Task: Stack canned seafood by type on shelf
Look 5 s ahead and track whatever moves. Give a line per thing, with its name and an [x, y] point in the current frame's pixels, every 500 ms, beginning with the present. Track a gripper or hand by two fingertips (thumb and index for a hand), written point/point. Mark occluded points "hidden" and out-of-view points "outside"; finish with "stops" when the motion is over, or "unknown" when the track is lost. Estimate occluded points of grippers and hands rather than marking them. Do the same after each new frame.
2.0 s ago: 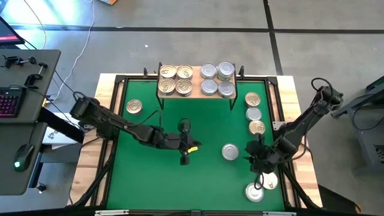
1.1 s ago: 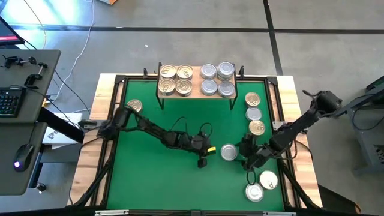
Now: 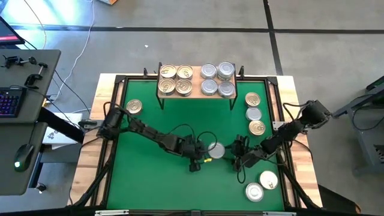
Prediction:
silver can: [216, 151] [216, 151] [214, 152] [209, 152] [210, 155] [208, 155] [206, 152] [210, 151] [210, 150] [210, 151] [211, 154]
robot's left gripper: [200, 153]/[200, 153] [207, 145]/[207, 145] [214, 144]/[214, 144] [193, 141]/[193, 141] [202, 152]/[202, 152] [202, 148]/[202, 148] [193, 151]/[193, 151] [204, 153]/[204, 153] [206, 154]/[206, 154] [195, 152]/[195, 152] [202, 152]/[202, 152]
robot's right gripper: [223, 159]/[225, 149] [220, 160]/[222, 146] [216, 159]/[217, 146] [216, 160]/[218, 147] [213, 163]/[213, 149] [209, 163]/[210, 149] [211, 160]/[214, 146] [209, 158]/[211, 144] [209, 156]/[212, 143] [213, 159]/[216, 146] [213, 163]/[214, 149]

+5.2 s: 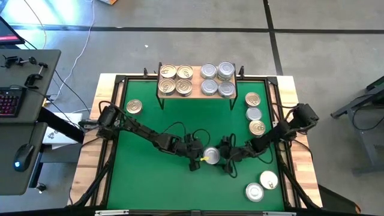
silver can: [211, 155] [211, 153] [213, 148] [213, 107] [210, 72] [208, 69] stops
robot's left gripper: [204, 153]/[204, 153] [204, 151]/[204, 151] [187, 143]/[187, 143] [194, 124]/[194, 124] [199, 73]/[199, 73] [207, 65]/[207, 65] [208, 68]/[208, 68] stops
robot's right gripper: [212, 164]/[212, 149] [209, 161]/[211, 146] [211, 158]/[215, 144] [211, 115]/[216, 100] [205, 71]/[212, 59] [206, 72]/[212, 61] [207, 74]/[213, 62] stops

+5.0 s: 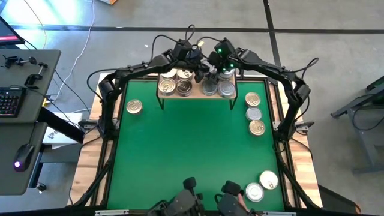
human hand on the right: [224, 204]/[239, 193] [226, 205]/[240, 194] [226, 205]/[241, 194] [223, 205]/[238, 194] [223, 205]/[238, 195] [224, 207]/[239, 197] [232, 211]/[247, 201] outside outside outside outside
robot's left gripper: [208, 68]/[208, 68] [207, 69]/[207, 69] [208, 68]/[208, 68] [208, 68]/[208, 68] [208, 68]/[208, 68] [207, 70]/[207, 70] [208, 69]/[208, 69] [212, 69]/[212, 69] [202, 105]/[202, 105] [201, 134]/[201, 134] [200, 134]/[200, 134]
robot's right gripper: [207, 76]/[213, 64] [208, 76]/[214, 64] [208, 77]/[214, 65] [208, 78]/[213, 65] [205, 76]/[211, 64] [207, 77]/[212, 65] [210, 75]/[216, 63] [220, 78]/[225, 64] [236, 121]/[242, 108] [250, 165]/[253, 151] [261, 184]/[266, 174]

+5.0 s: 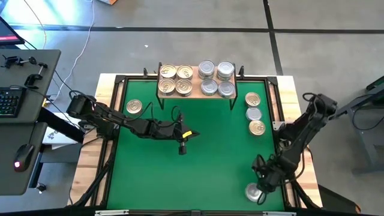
gold pull-tab can: hidden [234, 170] [229, 168] [226, 167] [215, 163] [213, 163] [207, 143] [186, 107] [158, 80] [139, 82] [132, 82]
robot's left gripper: [200, 134]/[200, 134] [200, 135]/[200, 135] [194, 143]/[194, 143] [205, 165]/[205, 165] [214, 172]/[214, 172] [202, 166]/[202, 166] [184, 152]/[184, 152] [165, 119]/[165, 119] [154, 90]/[154, 90] [157, 91]/[157, 91] [150, 88]/[150, 88]
robot's right gripper: [261, 184]/[266, 174] [239, 166]/[239, 165] [238, 160]/[238, 159] [233, 175]/[234, 163] [215, 173]/[217, 158] [213, 171]/[215, 158] [213, 160]/[215, 147] [190, 110]/[192, 96] [175, 87]/[177, 76] [175, 90]/[177, 78] [181, 112]/[180, 99]

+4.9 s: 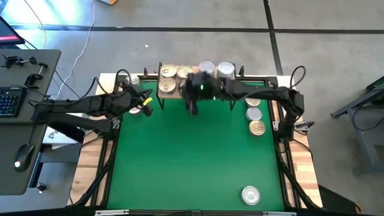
gold pull-tab can: [134, 107] [134, 107] hidden hidden [169, 153] [170, 155] [170, 155] [178, 152] [184, 147] [187, 143] [189, 145]
robot's left gripper: [153, 89]/[153, 89] [136, 94]/[136, 94] [134, 107]/[134, 107] [153, 128]/[153, 128] [166, 150]/[166, 150] [152, 160]/[152, 160] [158, 162]/[158, 162] [172, 154]/[172, 154] [171, 156]/[171, 156] [185, 153]/[185, 153] [177, 157]/[177, 157]
robot's right gripper: [178, 102]/[178, 89] [203, 152]/[201, 139] [211, 164]/[213, 151] [216, 162]/[218, 149] [212, 159]/[213, 147] [200, 167]/[196, 154] [186, 164]/[182, 149] [187, 152]/[186, 137] [186, 159]/[183, 143] [184, 158]/[182, 143] [192, 154]/[191, 138]

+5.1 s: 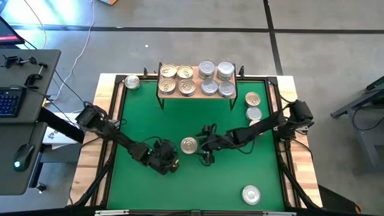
gold pull-tab can: [189, 145] [190, 146] [188, 151] [187, 142] [179, 111] [171, 73] [168, 68] stops
human hand on the right: outside outside outside outside outside outside [174, 206]/[185, 193] [178, 208]/[189, 198] [182, 212]/[194, 204] [187, 215]/[199, 210] outside
robot's left gripper: [177, 154]/[177, 154] [183, 142]/[183, 142] [186, 143]/[186, 143] [165, 143]/[165, 143] [162, 119]/[162, 119] [158, 73]/[158, 73] [165, 64]/[165, 64] [171, 65]/[171, 65] [170, 66]/[170, 66] [170, 65]/[170, 65] [152, 63]/[152, 63]
robot's right gripper: [195, 153]/[194, 136] [194, 153]/[194, 137] [187, 157]/[186, 143] [187, 155]/[188, 141] [181, 120]/[184, 105] [170, 79]/[174, 66] [166, 72]/[171, 60] [168, 74]/[173, 62] [171, 73]/[175, 60] [177, 73]/[182, 57] [184, 114]/[183, 98]

